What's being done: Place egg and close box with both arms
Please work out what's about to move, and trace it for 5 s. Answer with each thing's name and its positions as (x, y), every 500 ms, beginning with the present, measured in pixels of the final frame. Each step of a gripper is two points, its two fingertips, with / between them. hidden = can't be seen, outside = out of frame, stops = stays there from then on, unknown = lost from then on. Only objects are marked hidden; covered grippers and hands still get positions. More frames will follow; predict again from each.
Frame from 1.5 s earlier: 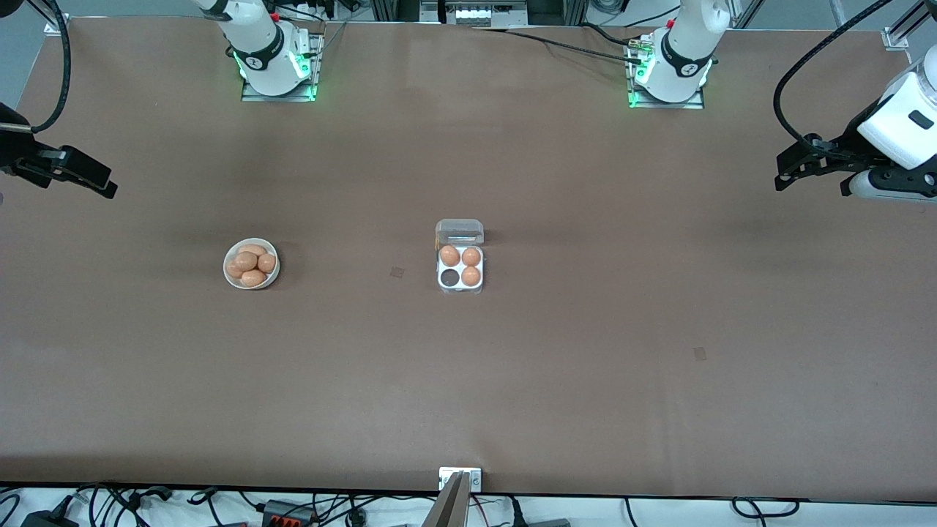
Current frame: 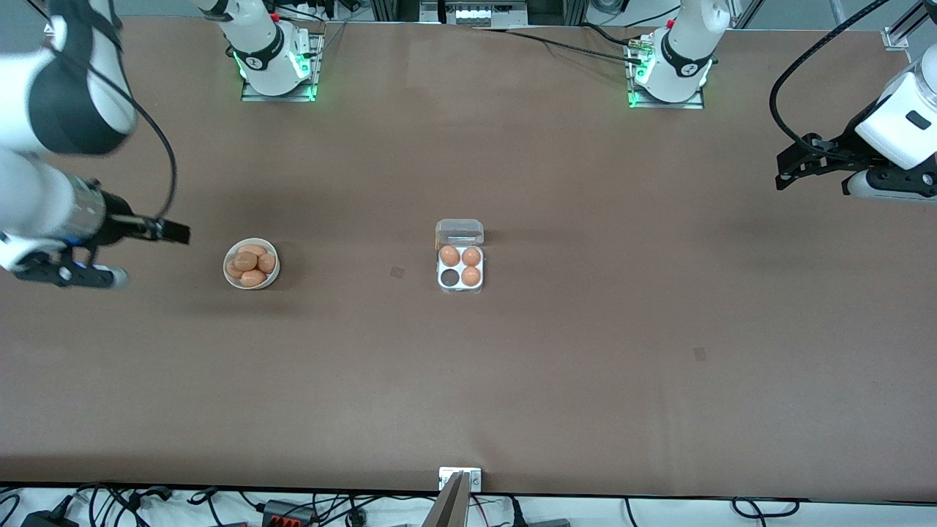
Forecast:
robot's right gripper: (132, 231)/(184, 238) (183, 267)/(228, 272) (197, 258)/(240, 263) (206, 260)/(246, 260) (211, 260)/(250, 260) (216, 260)/(254, 261) (221, 260)/(253, 261) (228, 262)/(254, 263) stops

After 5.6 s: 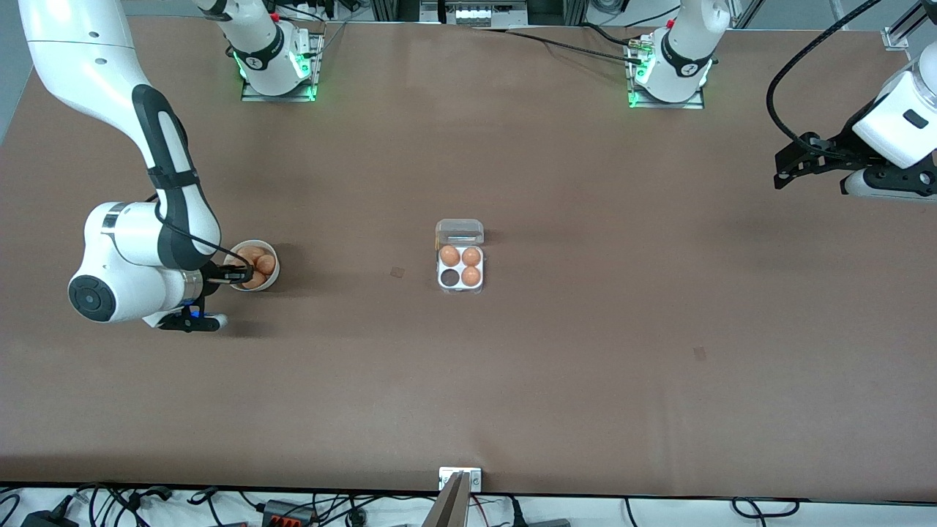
brown egg: (242, 268) (270, 272) (318, 276) (376, 277) (412, 277) (435, 279) (445, 283) stops
robot's right gripper: (231, 269)/(249, 269) (246, 277)/(265, 276) (303, 283)/(324, 281) (360, 290)/(381, 292) (396, 278)/(416, 279) (423, 282)/(443, 282) (432, 288)/(451, 288) (439, 284)/(458, 284) (435, 284)/(454, 284) stops

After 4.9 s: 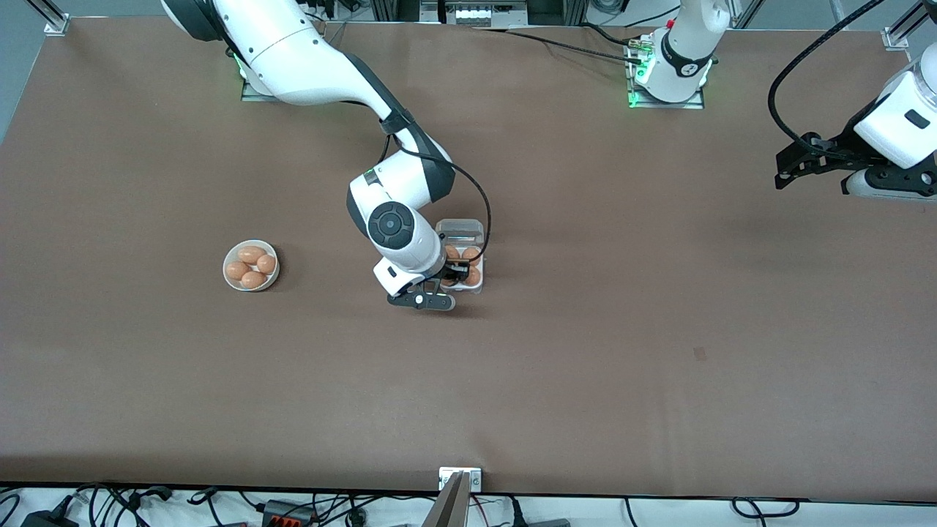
robot's left gripper: (779, 184)/(840, 189) (773, 171)/(833, 177) (770, 169)/(830, 175) (762, 182)/(815, 187) (771, 174)/(781, 176) (696, 167)/(697, 167) (579, 170)/(580, 170) (494, 179)/(495, 179) (460, 203)/(460, 203) (459, 246)/(459, 246) (481, 249)/(482, 249)
robot's right gripper: (436, 277)/(454, 279) (430, 277)/(456, 281) (415, 281)/(442, 286) (367, 292)/(398, 298) (286, 303)/(320, 309) (207, 292)/(246, 303) (112, 282)/(159, 289) (71, 261)/(120, 269) (68, 252)/(119, 260) (54, 252)/(110, 260) (45, 240)/(99, 250)

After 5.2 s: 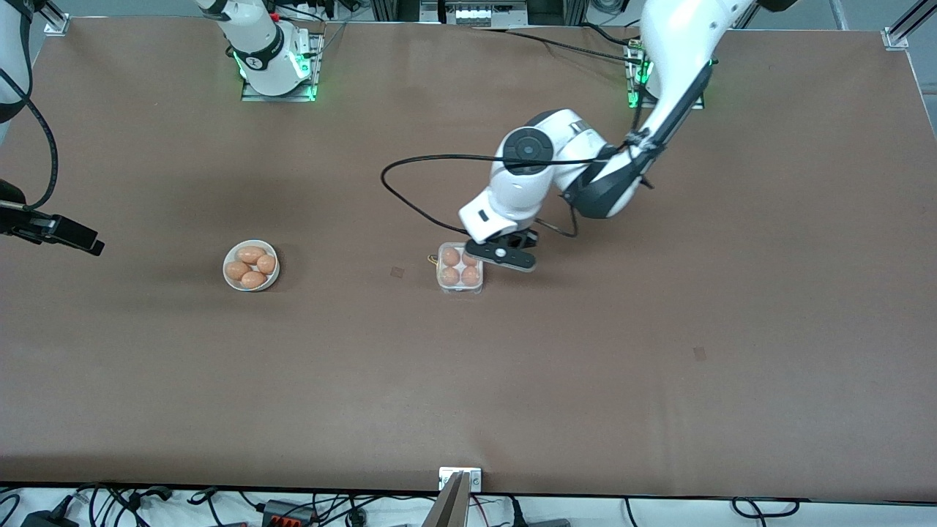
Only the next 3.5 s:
robot's left gripper: (498, 248)/(498, 248) (573, 254)/(584, 256) (621, 257)/(668, 260) (636, 257)/(688, 262) (736, 228)/(795, 234) (768, 200)/(828, 207) (768, 190)/(828, 197) (768, 190)/(828, 197)
robot's right gripper: (45, 239)/(98, 250) (45, 241)/(99, 251) (55, 242)/(110, 251) (61, 243)/(115, 251) stops

